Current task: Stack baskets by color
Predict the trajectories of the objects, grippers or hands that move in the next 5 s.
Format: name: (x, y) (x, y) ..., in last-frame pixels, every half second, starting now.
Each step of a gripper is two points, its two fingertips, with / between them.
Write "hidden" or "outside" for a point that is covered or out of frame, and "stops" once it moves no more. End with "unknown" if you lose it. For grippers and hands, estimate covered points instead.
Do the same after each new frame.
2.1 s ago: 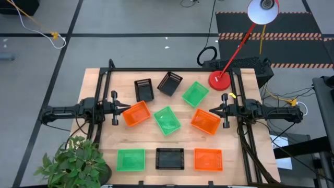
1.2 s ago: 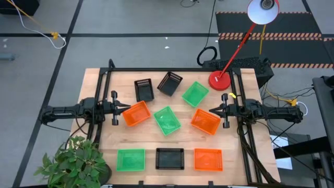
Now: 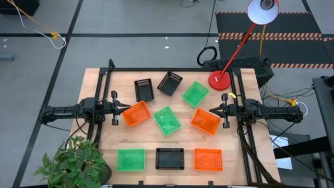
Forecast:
robot's left gripper: (131, 107)/(131, 108) (131, 107)/(131, 108) (131, 107)/(131, 108) (131, 107)/(131, 108) (130, 105)/(130, 107) (123, 99)/(123, 101) (115, 85)/(115, 87) (129, 90)/(129, 92) (147, 109)/(147, 110) stops
robot's right gripper: (209, 112)/(209, 111) (209, 111)/(209, 111) (212, 107)/(212, 107) (215, 100)/(215, 100) (213, 97)/(213, 97) (211, 96)/(211, 96) (211, 96)/(211, 96) (211, 97)/(211, 97) (199, 100)/(199, 100) (197, 96)/(197, 95) (200, 93)/(199, 91)

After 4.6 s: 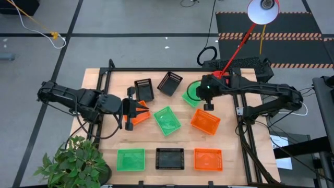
green plastic basket: (195, 94) (195, 94) (195, 94) (196, 94) (195, 90) (189, 88) (182, 93) (179, 94) (179, 93) (177, 93) (168, 106)
robot's left gripper: (149, 109)/(149, 110) (149, 109)/(149, 110) (149, 109)/(149, 110) (149, 109)/(149, 110) (150, 109)/(150, 111) (159, 106)/(159, 107) (176, 107)/(176, 116) (181, 101)/(181, 109) (176, 100)/(176, 103) (175, 103)/(175, 103) (161, 114)/(161, 115)
robot's right gripper: (197, 95)/(197, 94) (201, 94)/(200, 92) (202, 99)/(201, 96) (202, 98)/(201, 95) (203, 93)/(203, 92) (194, 95)/(194, 95) (187, 103)/(187, 103) (184, 103)/(184, 103) (183, 102)/(183, 102) (183, 104)/(183, 103) (191, 109)/(191, 102)

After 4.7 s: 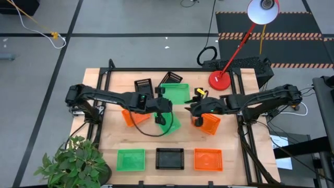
green plastic basket: (175, 94) (161, 116) (151, 135) (144, 144) (138, 152) (138, 150) (139, 148) (136, 149) (133, 154) (132, 156) (132, 157)
leafy potted plant: (75, 164) (75, 164) (75, 164) (72, 166) (67, 167) (66, 167) (66, 167) stops
robot's left gripper: (170, 104)/(170, 104) (154, 128)/(154, 128) (143, 147)/(143, 148) (136, 155)/(136, 155) (130, 163)/(130, 164) (131, 161)/(131, 162) (132, 159)/(132, 160) (128, 160)/(128, 161) (124, 164)/(124, 165) (123, 165)/(123, 165) (126, 160)/(125, 164)
robot's right gripper: (185, 108)/(185, 103) (195, 109)/(195, 102) (195, 110)/(195, 103) (194, 110)/(194, 103) (194, 110)/(194, 103) (191, 118)/(190, 111) (172, 142)/(169, 135) (165, 143)/(163, 137) stops

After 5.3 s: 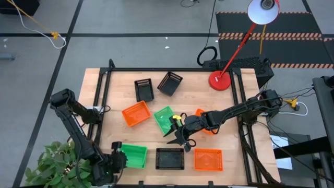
leafy potted plant: (64, 168) (66, 167) (67, 167) (68, 166) (68, 166) (69, 166) (71, 165) (72, 164) stops
robot's left gripper: (128, 161)/(127, 167) (130, 164)/(130, 165) (131, 161)/(131, 167) (132, 163)/(132, 164) (133, 162)/(133, 163) (134, 161)/(134, 166) (141, 154)/(141, 160) (150, 132)/(150, 136) (151, 117)/(152, 121) (148, 115)/(149, 118) (159, 124)/(158, 127)
robot's right gripper: (166, 143)/(163, 136) (166, 143)/(163, 136) (166, 142)/(163, 136) (166, 142)/(163, 136) (166, 142)/(163, 136) (166, 142)/(163, 136) (167, 142)/(164, 136) (172, 136)/(170, 130) (178, 128)/(177, 122) (178, 125)/(177, 118) (181, 125)/(180, 119)

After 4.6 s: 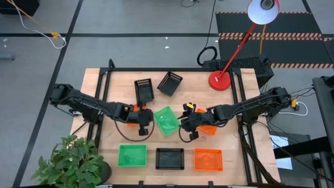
green plastic basket: (167, 121) (167, 121) (168, 120) (164, 126) (157, 135) (150, 145) (141, 150) (134, 152) (133, 153) stops
robot's left gripper: (153, 117)/(153, 120) (160, 124)/(159, 128) (161, 120)/(159, 124) (163, 123)/(162, 123) (159, 133)/(159, 133) (142, 154)/(142, 154) (130, 164)/(130, 164) (126, 161)/(126, 162) (126, 160)/(125, 161) (127, 161)/(126, 163) (128, 161)/(128, 165)
robot's right gripper: (178, 125)/(177, 118) (181, 125)/(180, 119) (182, 125)/(181, 119) (184, 124)/(182, 118) (191, 118)/(191, 112) stops

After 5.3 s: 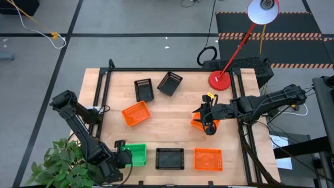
green plastic basket: (131, 155) (131, 154) (131, 153) (131, 152) (131, 150) (132, 150) stops
robot's left gripper: (129, 162)/(129, 163) (129, 158)/(129, 164) (129, 162)/(129, 162) (129, 162)/(129, 162) (129, 157)/(129, 158) (132, 156)/(132, 163) (131, 157)/(131, 158) (132, 156)/(132, 156) (133, 155)/(133, 158) (137, 144)/(138, 151) (138, 129)/(139, 131)

